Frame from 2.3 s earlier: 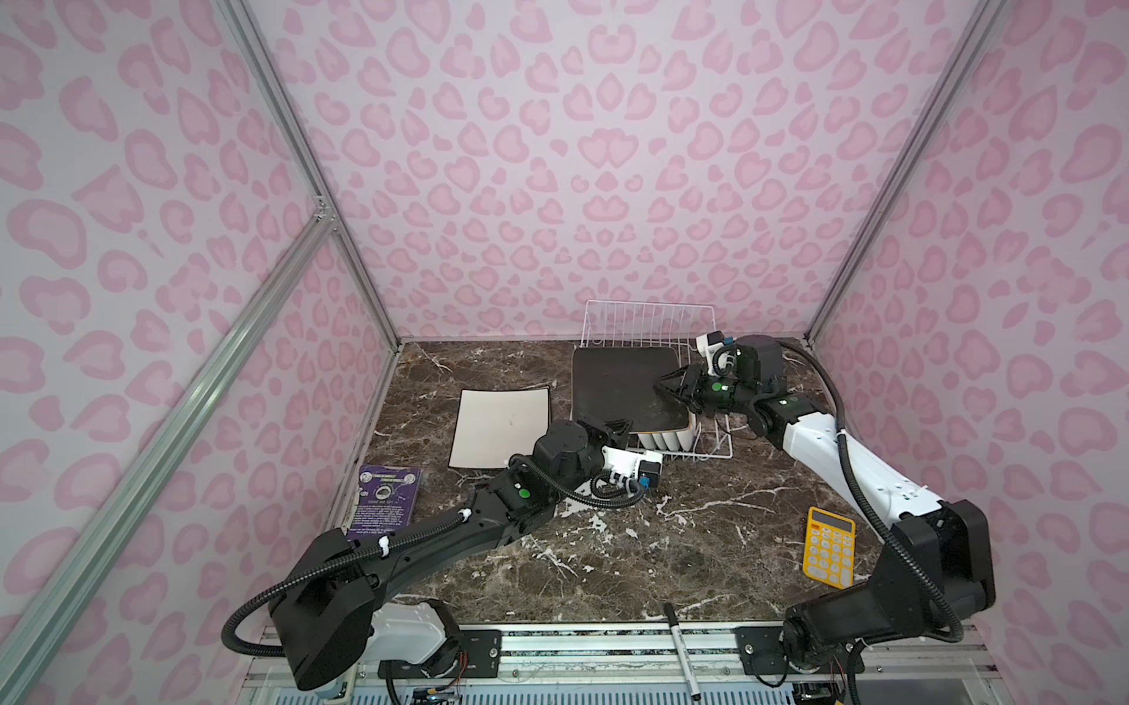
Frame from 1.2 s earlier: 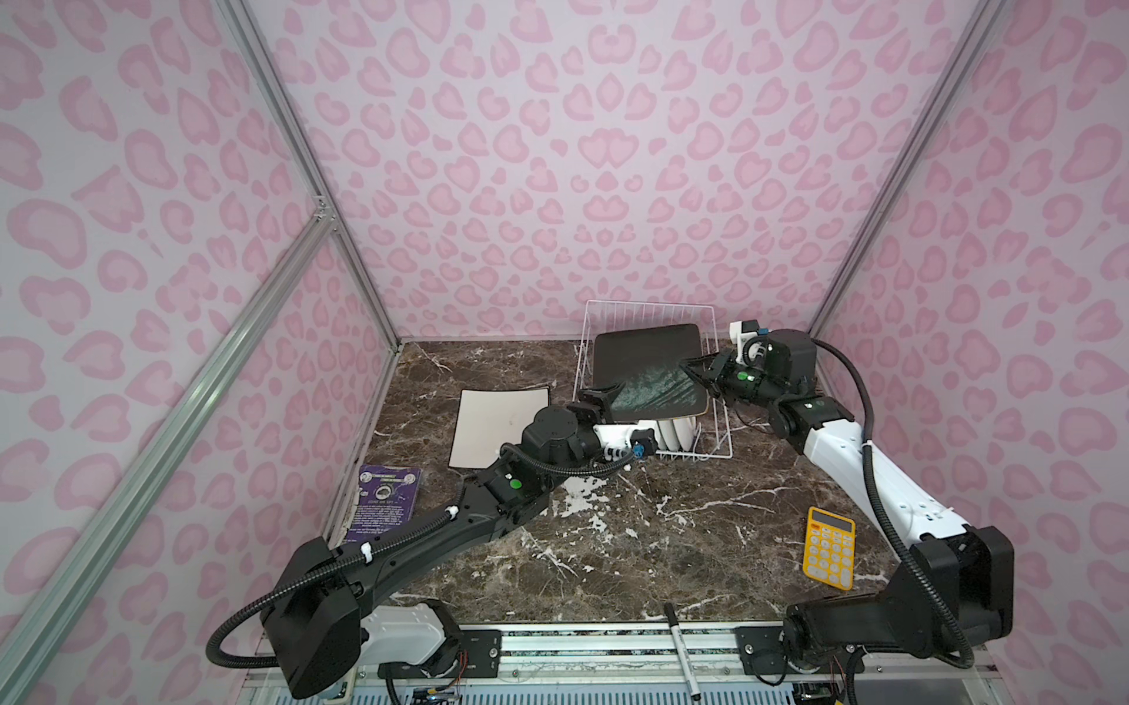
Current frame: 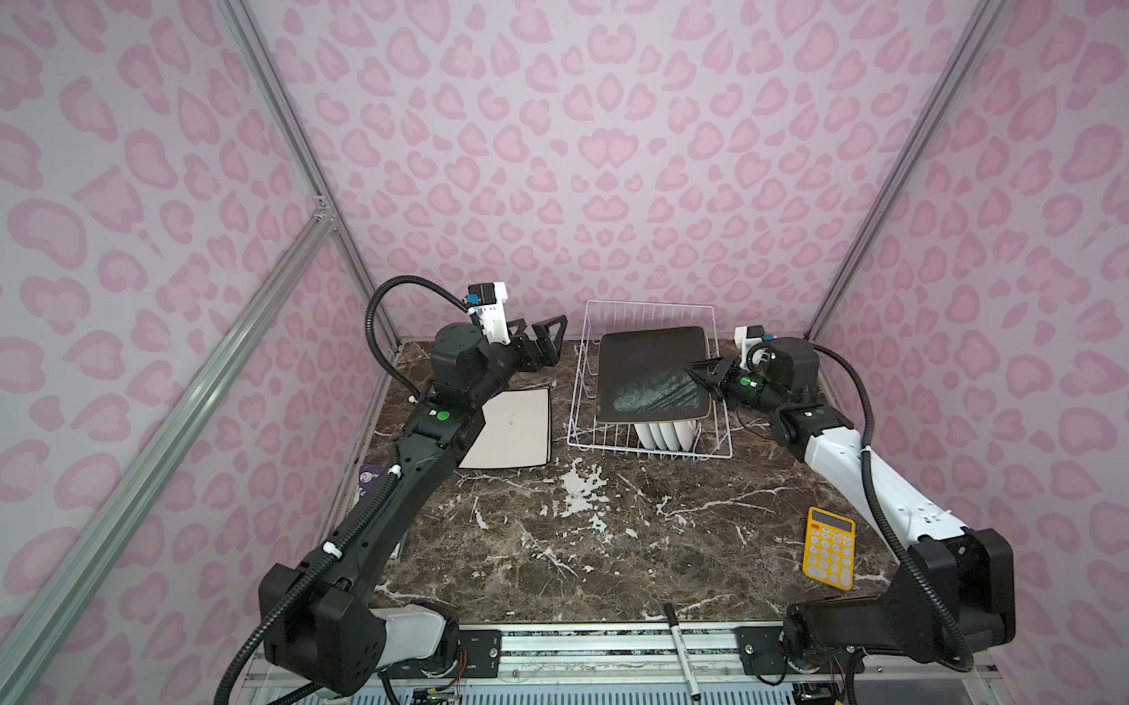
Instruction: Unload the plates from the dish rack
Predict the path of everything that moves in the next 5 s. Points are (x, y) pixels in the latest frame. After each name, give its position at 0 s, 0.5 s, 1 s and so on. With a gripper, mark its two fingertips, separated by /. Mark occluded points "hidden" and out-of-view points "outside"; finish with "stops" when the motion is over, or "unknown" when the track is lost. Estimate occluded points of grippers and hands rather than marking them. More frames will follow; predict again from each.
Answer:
black square plate: (654, 374) (652, 375) (649, 375) (648, 375) (646, 374) (644, 372) (642, 368) (643, 368) (637, 363) (624, 355) (612, 347)
robot's left gripper: (526, 322)/(564, 319) (558, 356)/(585, 339) (588, 377)/(606, 359) (611, 388)/(621, 377) (618, 383)/(620, 380) (619, 381)/(621, 377) (621, 375)/(622, 373) (621, 373)/(623, 370) (622, 369)/(623, 366) (612, 359)/(614, 356) (585, 351)/(588, 349)
robot's right gripper: (685, 364)/(686, 367) (682, 364)/(683, 366) (680, 367)/(681, 369) (676, 366)/(677, 368) (677, 365)/(678, 367) (676, 364)/(677, 366) (673, 362)/(674, 364) (671, 363)/(674, 369) (671, 356)/(681, 370) (692, 358)/(724, 370) (680, 382)/(721, 372)

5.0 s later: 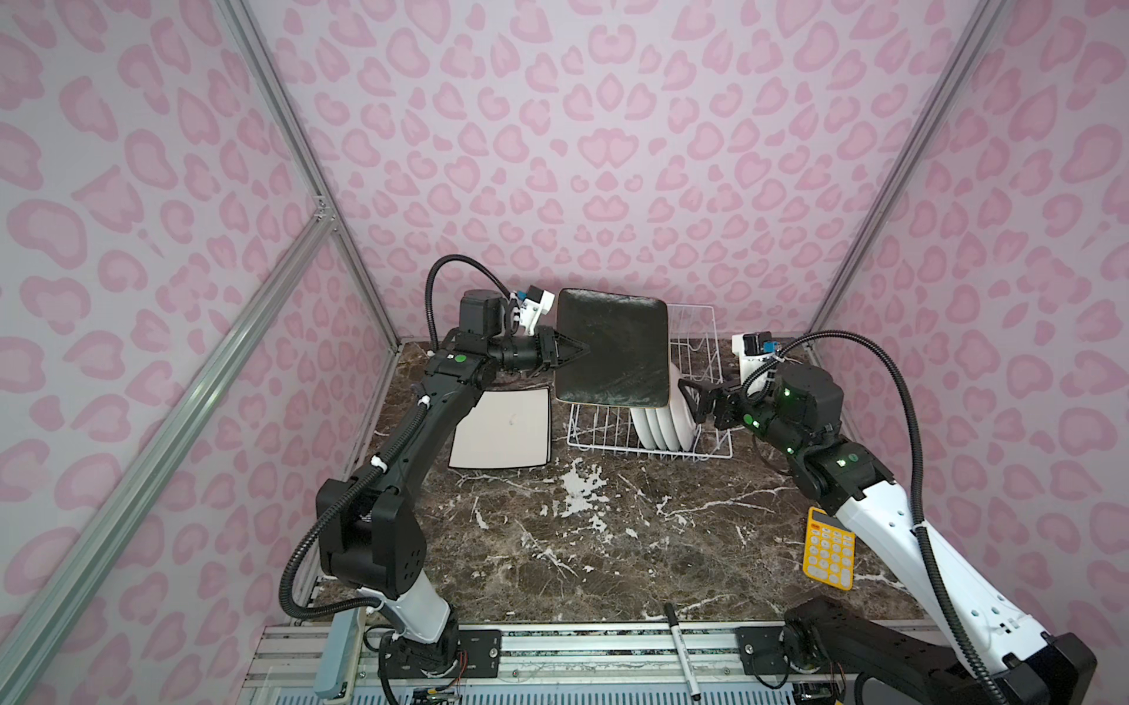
black square plate: (612, 347) (569, 351) (528, 364) (509, 382) (502, 394) (501, 403) (502, 409) (501, 414) stops
robot's left gripper: (585, 351)/(588, 349) (540, 356)/(544, 354) (503, 366)/(508, 365) (487, 383)/(493, 382) (479, 394)/(483, 392) (481, 401)/(484, 399) (483, 408)/(486, 406) (483, 412)/(486, 410) (478, 417)/(484, 413) (475, 423)/(482, 417) (471, 425)/(478, 419)
robot's right gripper: (680, 382)/(721, 372) (648, 397)/(690, 376) (639, 401)/(680, 377) (627, 403)/(666, 379) (622, 405)/(661, 381) (621, 407)/(660, 382) (622, 409)/(661, 385) (622, 413)/(661, 388) stops

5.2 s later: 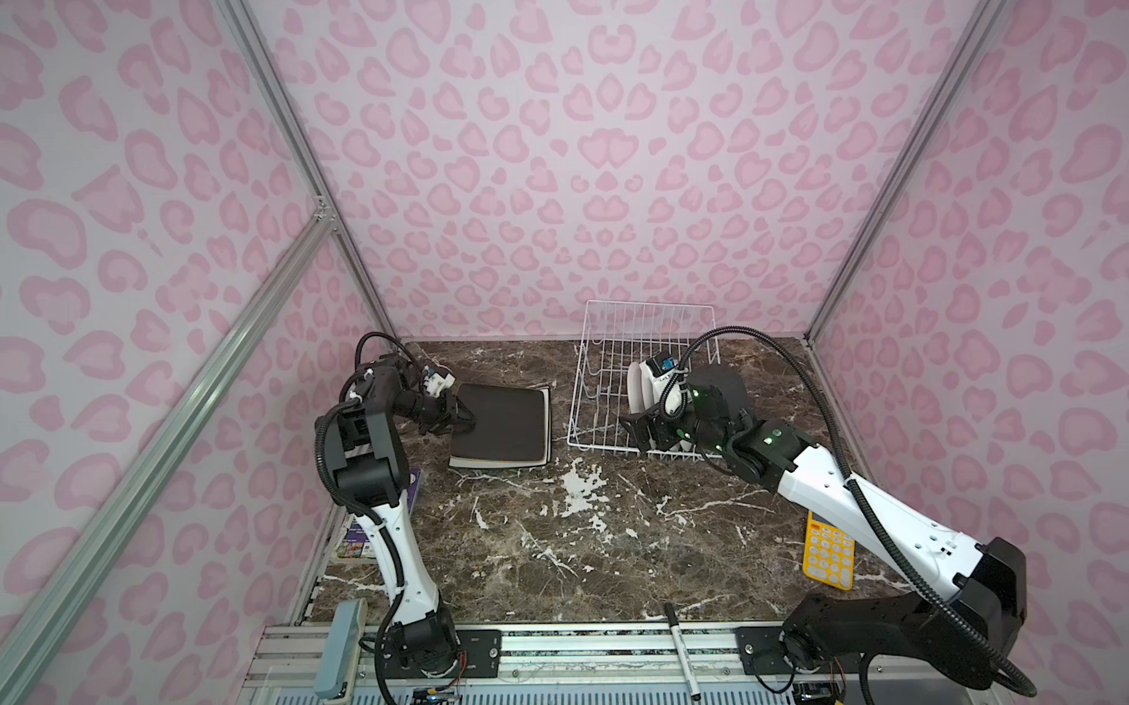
robot's left gripper: (469, 427)/(477, 420) (462, 433)/(473, 425) (455, 434)/(472, 423) (434, 402)/(457, 391) (458, 364)/(482, 355) (507, 352)/(534, 348) (556, 365)/(582, 365) (602, 378)/(624, 377) (621, 391)/(634, 390) (632, 401)/(642, 399) (643, 406)/(646, 405)
robot's right gripper: (620, 419)/(659, 394) (619, 419)/(658, 393) (621, 419)/(660, 394) (631, 410)/(674, 386) (642, 399)/(688, 378) (640, 399)/(685, 378) (643, 402)/(688, 383) (663, 406)/(707, 392) stops

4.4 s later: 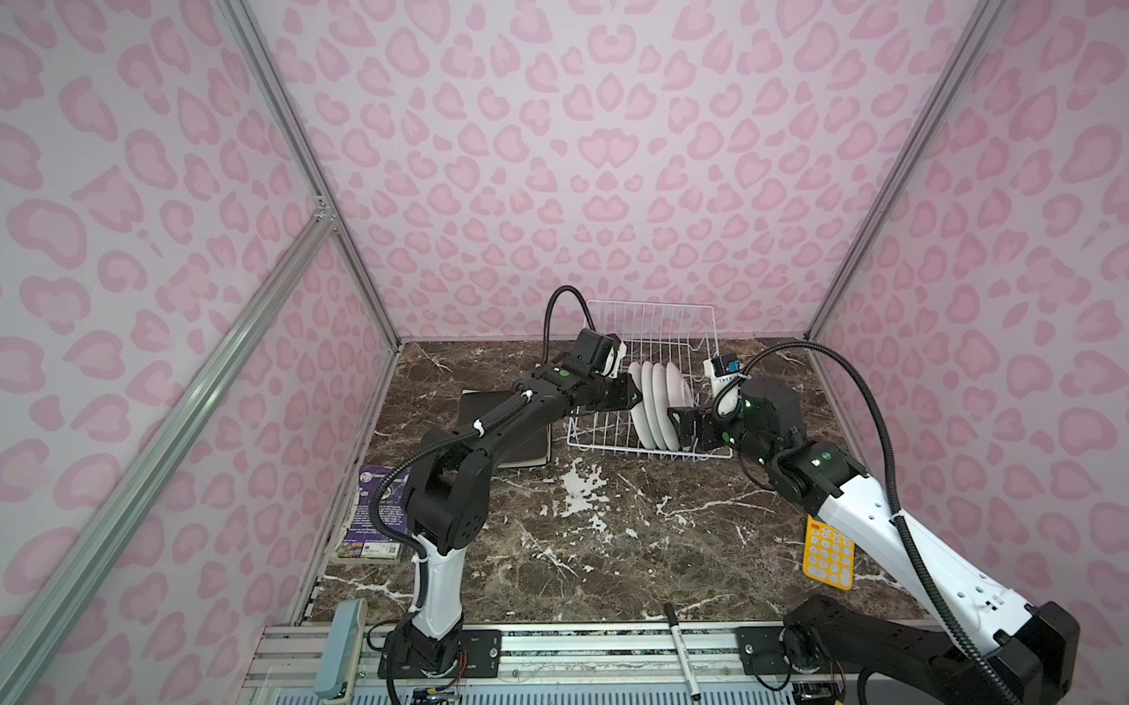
round white plate with orange sunburst: (642, 405) (644, 405) (644, 405) (646, 405) (644, 397) (641, 386) (631, 373) (616, 354) (598, 322) (602, 321) (609, 352)
robot's left gripper: (631, 399)/(641, 398) (638, 408)/(643, 406) (650, 405)/(652, 405) (650, 405)/(653, 405) (651, 396)/(653, 396) (647, 388)/(649, 387) (634, 375)/(637, 375) (621, 360)/(623, 359) (599, 339)/(602, 340) (595, 360)/(597, 362) (592, 392)/(593, 395)
robot's right gripper: (669, 410)/(713, 399) (668, 410)/(712, 400) (668, 411)/(712, 400) (669, 411)/(713, 400) (669, 410)/(712, 400) (668, 408)/(712, 399) (668, 401)/(711, 393) (668, 398)/(712, 391) (680, 383)/(722, 383) (682, 375)/(716, 383) (684, 358)/(712, 370)

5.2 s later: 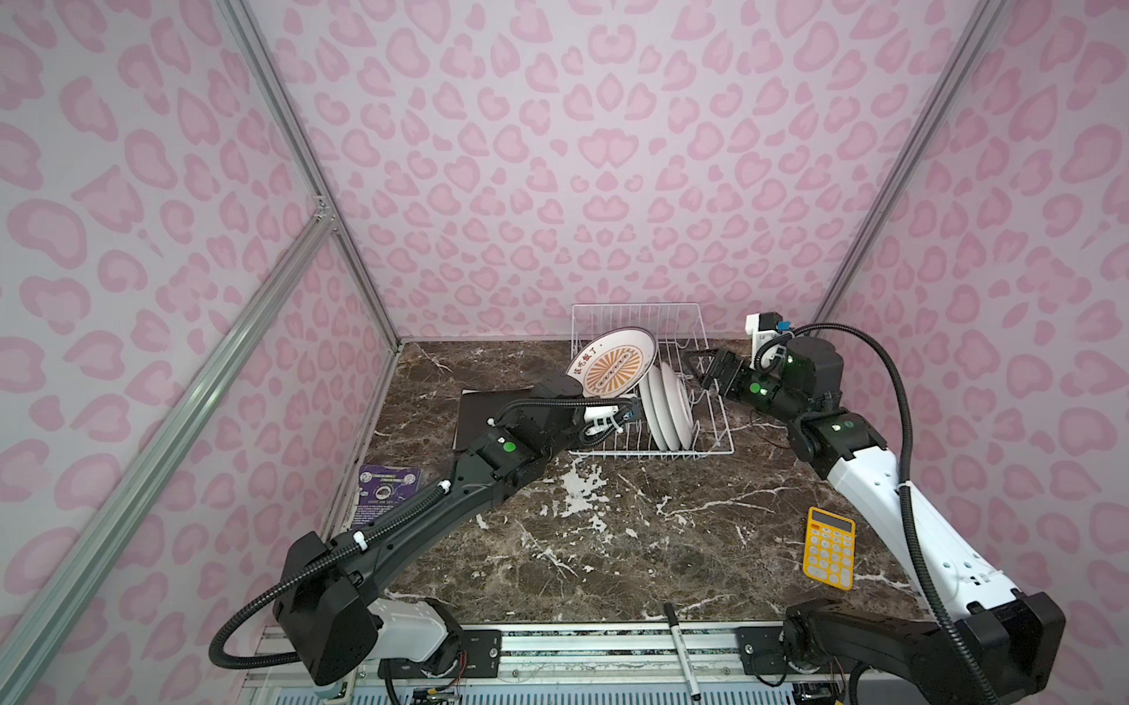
round white plate with orange sunburst: (612, 365) (624, 377) (634, 382) (638, 380) (638, 377) (647, 374) (664, 372) (666, 374) (661, 377) stops
robot's left gripper: (597, 398)/(598, 400) (609, 406)/(609, 408) (615, 410)/(615, 413) (620, 409)/(620, 411) (621, 406)/(620, 411) (616, 394)/(617, 416) (606, 382)/(613, 412) (585, 341)/(618, 376) (572, 335)/(611, 348) (590, 358)/(615, 354) (611, 376)/(626, 370)
robot's right gripper: (684, 355)/(712, 367) (680, 355)/(702, 367) (671, 366)/(686, 374) (667, 377)/(676, 382) (673, 376)/(675, 377) (679, 374)/(681, 376) (699, 373)/(700, 374) (700, 375)/(702, 377) (696, 377)/(698, 378) stops

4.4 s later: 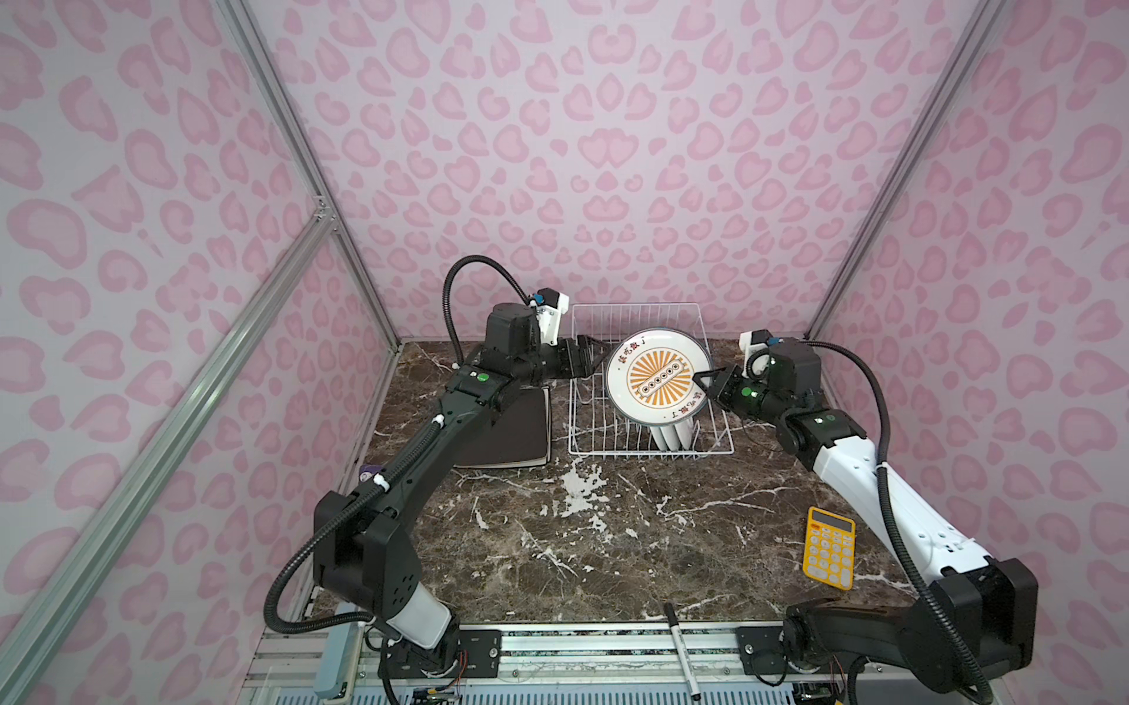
round white plate with orange sunburst: (658, 377) (655, 374) (653, 372) (652, 369) (654, 370) (650, 376) (634, 388) (616, 420) (600, 469) (589, 510) (590, 521)
robot's left gripper: (582, 351)/(610, 349) (609, 375)/(626, 368) (619, 379)/(627, 375) (627, 376)/(630, 374) (629, 373)/(631, 371) (620, 375)/(622, 374) (604, 388)/(606, 387) (586, 420)/(589, 419) (570, 463)/(572, 463) (558, 510)/(561, 509) (560, 521)/(563, 520)
robot's right gripper: (695, 376)/(696, 377) (691, 374)/(692, 376) (686, 371)/(687, 372) (685, 372)/(687, 373) (686, 371)/(691, 376) (685, 363)/(704, 375) (676, 375)/(711, 371) (664, 414)/(702, 382) (660, 445)/(690, 402) (654, 459)/(678, 412) (653, 469)/(675, 421)

